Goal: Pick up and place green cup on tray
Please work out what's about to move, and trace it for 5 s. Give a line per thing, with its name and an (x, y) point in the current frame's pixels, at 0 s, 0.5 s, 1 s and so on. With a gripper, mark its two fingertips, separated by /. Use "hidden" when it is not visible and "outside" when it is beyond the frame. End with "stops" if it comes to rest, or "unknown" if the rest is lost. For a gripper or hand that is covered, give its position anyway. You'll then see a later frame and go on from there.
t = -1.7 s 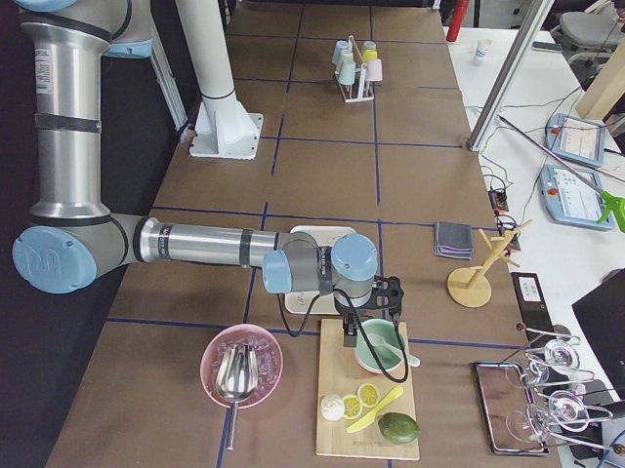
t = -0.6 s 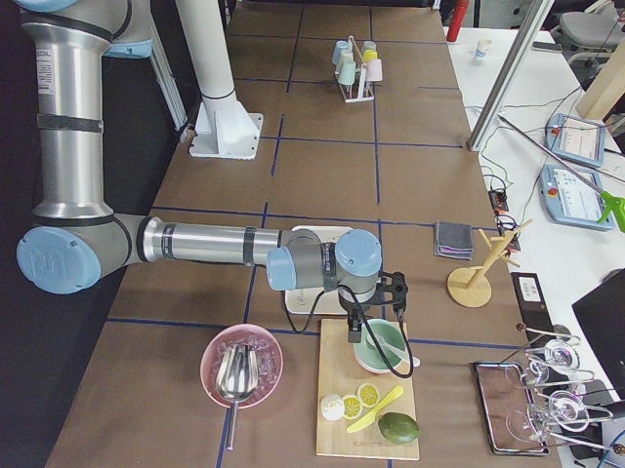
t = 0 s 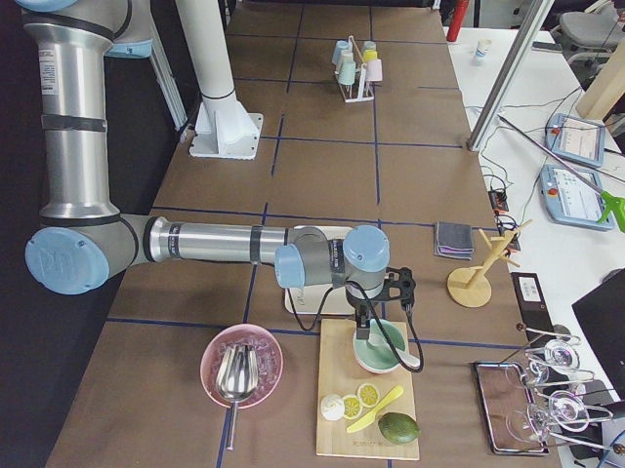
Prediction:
cream rectangular tray: (323, 269) (323, 269) (323, 269) (323, 269) (323, 269) (323, 269) (323, 269) (325, 266) (331, 251) (338, 237) (344, 221)
robot's right gripper: (361, 297)/(362, 331) (360, 298)/(359, 332) (343, 290)/(340, 321) (324, 288)/(321, 317) (317, 297)/(313, 325) (311, 300)/(307, 328) (309, 304)/(307, 322) (311, 306)/(310, 315) (311, 309)/(311, 310) (318, 291)/(318, 293) (330, 263)/(330, 265)

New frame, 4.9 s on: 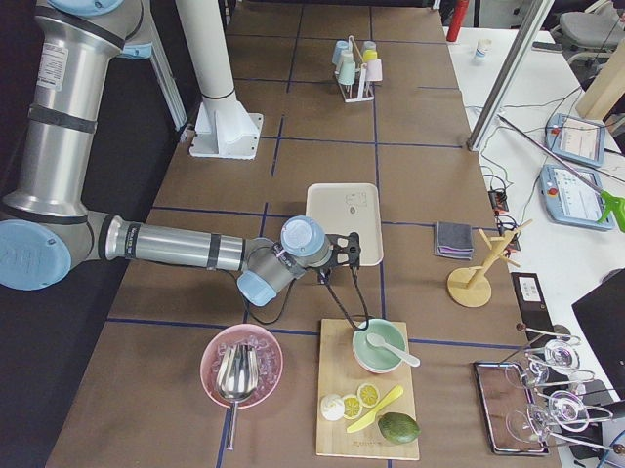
cream rectangular tray: (344, 224) (347, 193) (349, 162) (352, 131) (337, 126) (332, 128) (331, 132) stops
robot's right gripper: (329, 267)/(329, 269) (349, 228)/(349, 229) (364, 181)/(364, 183) (347, 159)/(347, 160) (323, 153)/(323, 154) (319, 151)/(319, 152) (320, 154)/(320, 155) (320, 154)/(320, 157) (321, 146)/(321, 161) (328, 137)/(326, 157) (339, 144)/(337, 163)

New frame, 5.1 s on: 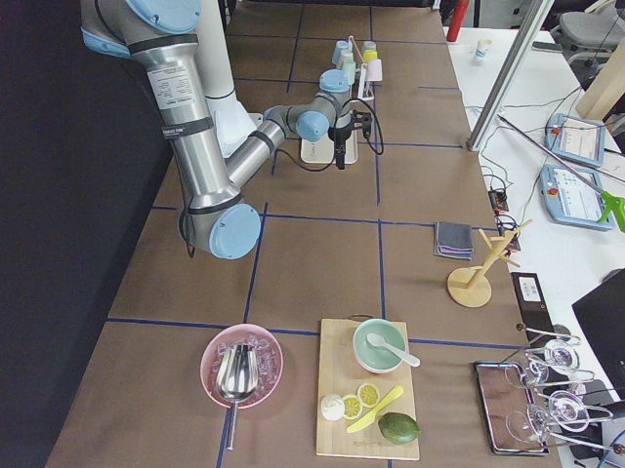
robot's left gripper: outside outside outside/(350, 1) outside/(349, 14) (367, 9)/(350, 18) (357, 27)/(342, 32) (351, 45)/(340, 42) (349, 57)/(340, 49) (348, 64)/(340, 55) (348, 71)/(340, 62) (351, 72)/(342, 62)
robot's right gripper: (341, 146)/(340, 166) (353, 166)/(354, 186) (360, 187)/(363, 208) (359, 202)/(362, 224) (357, 206)/(360, 229) (354, 209)/(357, 232) (352, 211)/(354, 234) stops

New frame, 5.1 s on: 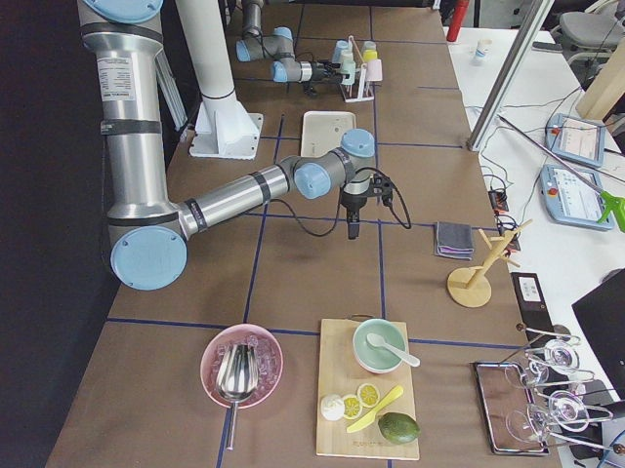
pale green cup: (347, 72) (347, 72) (348, 71) (351, 70) (353, 68) (354, 66) (353, 67) (351, 68) (349, 68) (347, 67) (347, 59)

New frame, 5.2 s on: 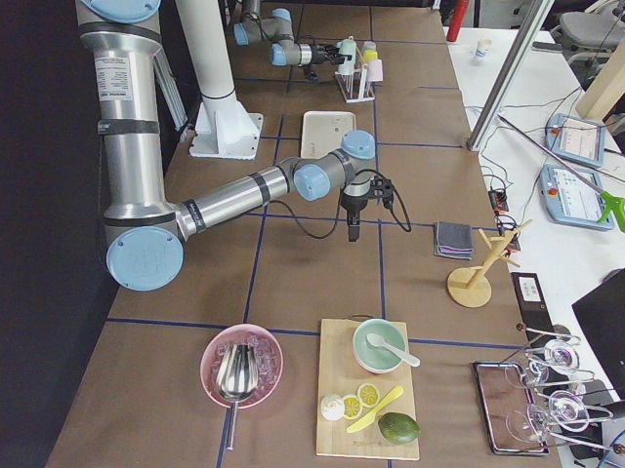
pale green cup: (347, 52) (348, 48) (348, 46) (348, 43) (348, 41) (347, 54) (345, 73) (344, 91) (343, 106) (343, 117) (343, 121)
robot's left gripper: (354, 54)/(348, 48) (357, 40)/(350, 35) (362, 18)/(355, 17) (362, 15)/(354, 20) (357, 26)/(347, 38) (354, 39)/(345, 54) (357, 67)/(349, 80) (353, 82)/(344, 91) (350, 102)/(341, 109) (350, 112)/(341, 120) (350, 116)/(341, 124)

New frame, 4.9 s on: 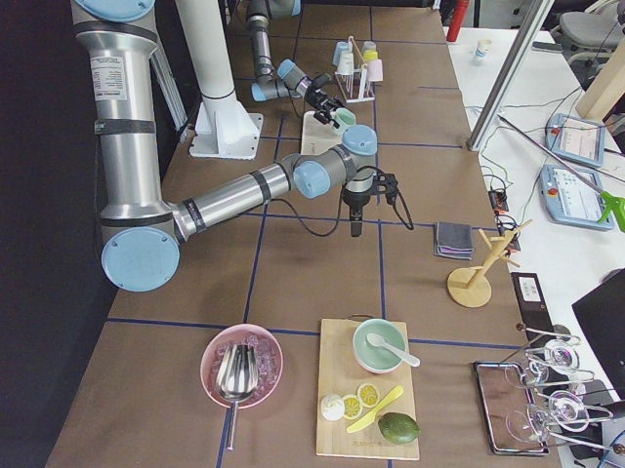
robot's left gripper: (350, 116)/(341, 124) (350, 117)/(341, 125) (350, 116)/(341, 125) (351, 116)/(341, 125) (351, 114)/(339, 125) (352, 108)/(338, 121) (362, 88)/(347, 102) (392, 62)/(378, 73) (412, 19)/(401, 26) outside outside

